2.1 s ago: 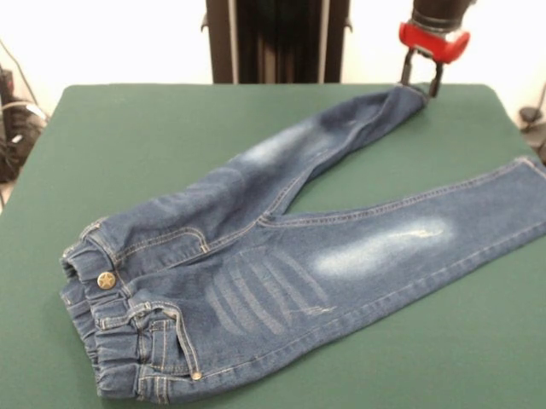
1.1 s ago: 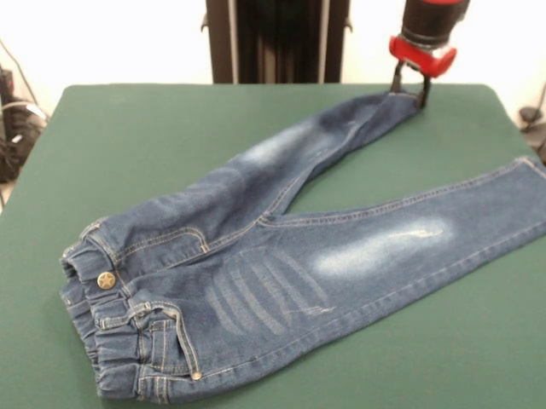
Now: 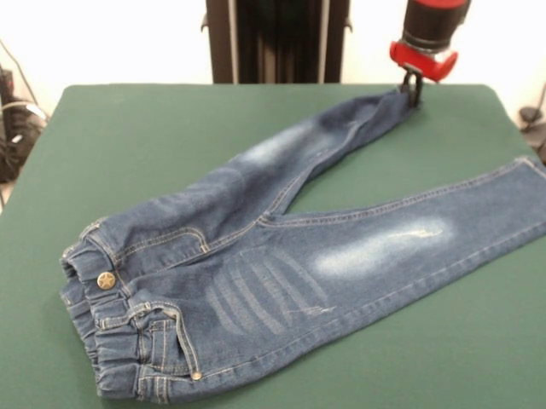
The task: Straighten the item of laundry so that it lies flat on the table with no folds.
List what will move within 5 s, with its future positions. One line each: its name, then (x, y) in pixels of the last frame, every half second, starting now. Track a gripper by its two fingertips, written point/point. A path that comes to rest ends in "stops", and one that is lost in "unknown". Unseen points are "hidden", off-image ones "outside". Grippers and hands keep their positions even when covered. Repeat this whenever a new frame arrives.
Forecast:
gripper: (406, 104)/(406, 104) (417, 106)/(417, 106) (441, 116)/(440, 116) (442, 117)/(439, 115) (448, 120)/(429, 108) (448, 121)/(429, 108) (479, 117)/(458, 105) (525, 95)/(497, 88) outside outside/(515, 90) (461, 129)/(432, 121)

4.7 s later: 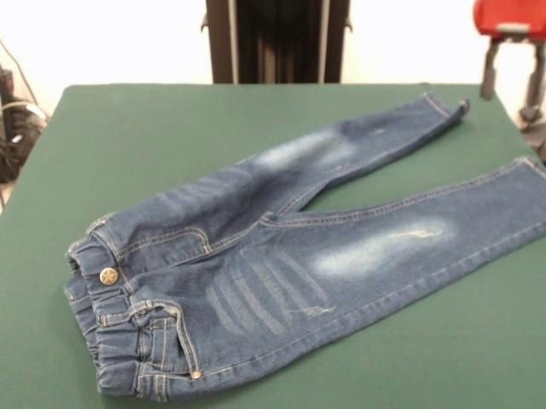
gripper: (514, 109)/(481, 104) (436, 140)/(408, 131) (380, 173)/(356, 163) (338, 198)/(315, 188) (281, 202)/(261, 190) (264, 202)/(243, 190) (255, 202)/(233, 190) (232, 192)/(209, 180) (190, 204)/(163, 193) (162, 234)/(133, 224) (155, 271)/(127, 260)

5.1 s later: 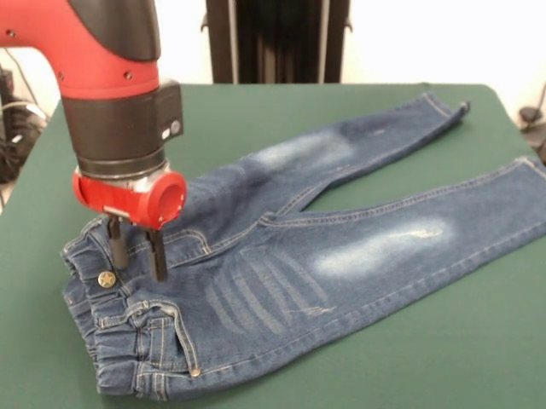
blue denim jeans: (291, 246) (288, 247) (287, 251) (287, 259) (288, 273) (288, 279) stops
gripper: (147, 284)/(120, 273) (140, 292)/(111, 284) (137, 303)/(107, 296) (167, 355)/(134, 344) (186, 400)/(150, 386) (186, 404)/(150, 389) (146, 336)/(109, 324) outside outside (11, 287)/outside (60, 309)/(19, 296)

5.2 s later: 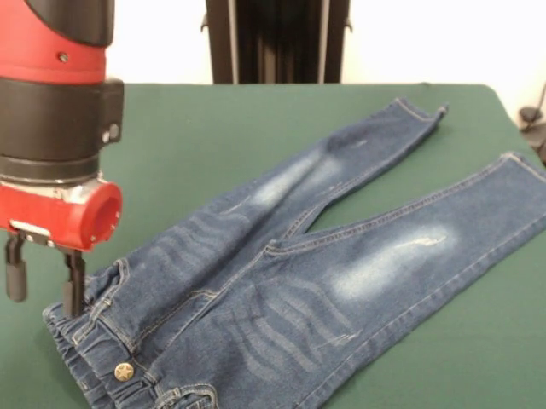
blue denim jeans: (288, 279) (288, 279) (288, 279) (287, 280) (280, 282) (279, 282) (279, 282) (277, 282) (269, 283) (250, 285) (241, 286)
gripper: (65, 312)/(25, 299) (92, 321)/(57, 309) (105, 342)/(72, 330) (100, 347)/(68, 335) (71, 352)/(63, 349) (69, 352)/(65, 351) (68, 352)/(64, 351) (66, 352)/(62, 350) (54, 348)/(51, 346) (19, 344)/(16, 342) (10, 344)/(7, 342)

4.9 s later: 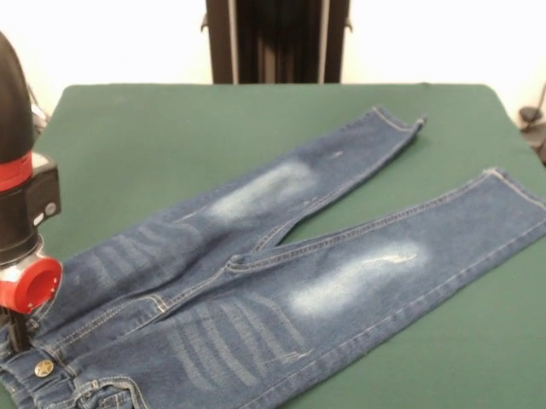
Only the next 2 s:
gripper: (11, 344)/(7, 342) (14, 350)/outside (12, 350)/outside (18, 330)/outside (23, 323)/outside

